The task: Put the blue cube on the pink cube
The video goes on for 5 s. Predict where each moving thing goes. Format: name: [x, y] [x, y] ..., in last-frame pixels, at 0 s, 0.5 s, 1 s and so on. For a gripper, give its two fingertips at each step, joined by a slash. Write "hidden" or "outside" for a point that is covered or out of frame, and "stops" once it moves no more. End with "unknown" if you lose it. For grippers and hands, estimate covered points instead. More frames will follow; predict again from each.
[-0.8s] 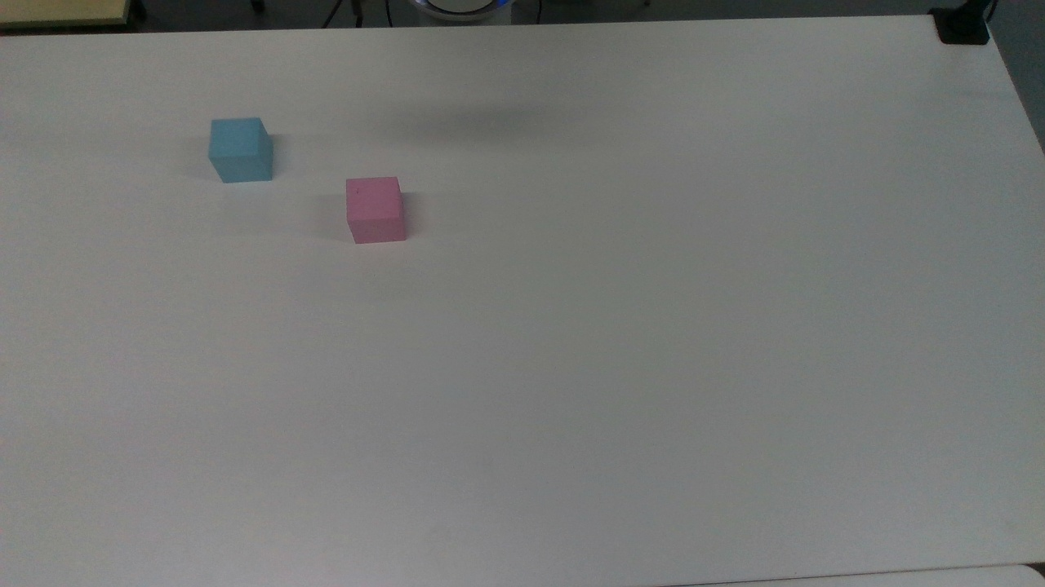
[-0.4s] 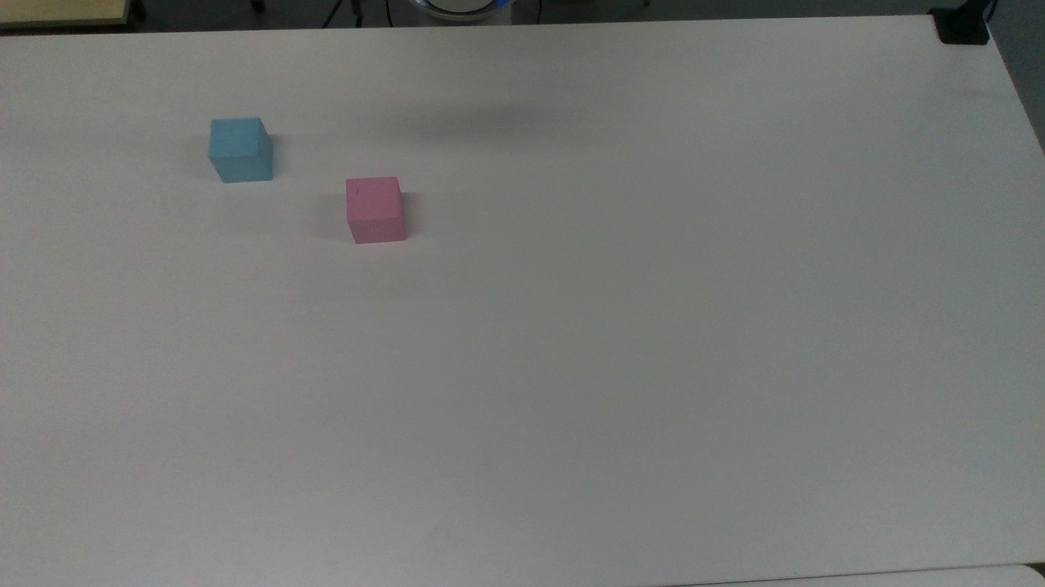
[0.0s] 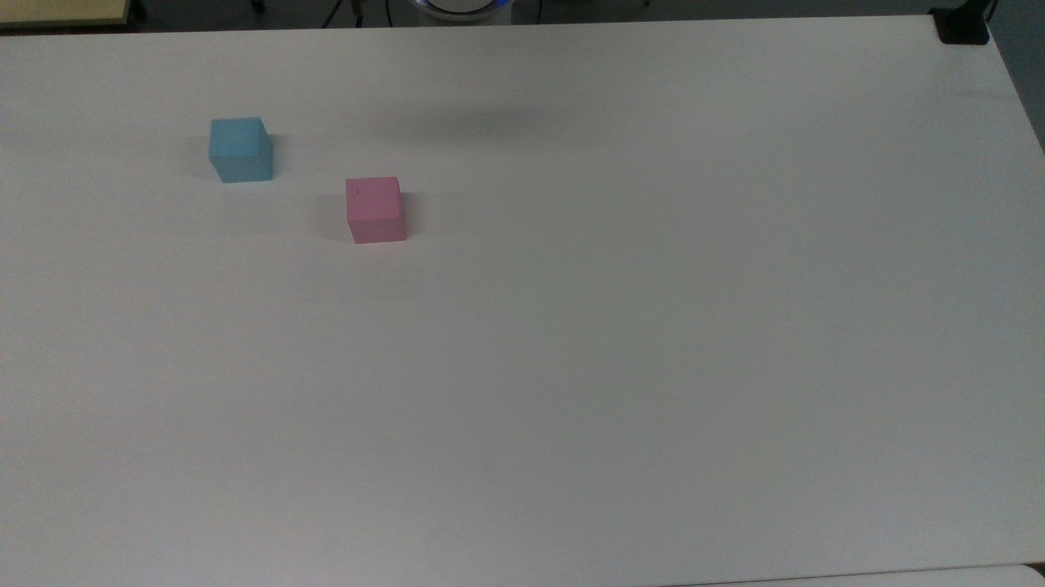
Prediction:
blue cube: [240, 150] [240, 150] [240, 150] [240, 150] [240, 150] [240, 150] [242, 151] [266, 143] [316, 140] [357, 163] [373, 176]
gripper: outside/[356, 7] outside/[355, 7] outside [205, 52]/[289, 52] [191, 102]/[265, 101] [199, 129]/[269, 128] [210, 150]/[273, 148] [225, 143]/[268, 141] [287, 135]/[333, 134] [345, 160]/[391, 156] [346, 175]/[392, 172]

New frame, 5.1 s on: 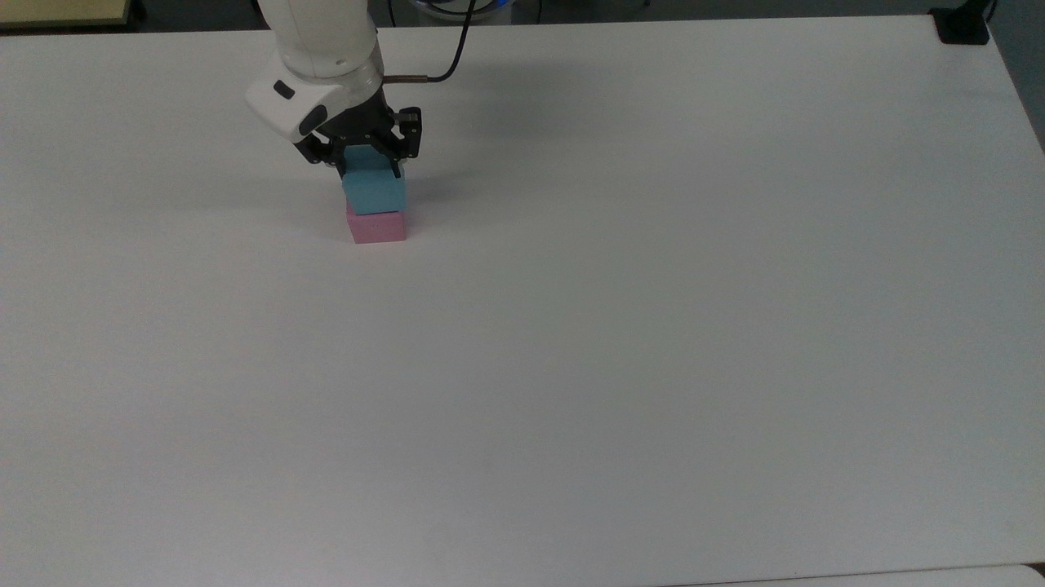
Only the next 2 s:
gripper: [347, 177]/[394, 174] [329, 171]/[403, 174] [296, 66]/[379, 81] outside outside

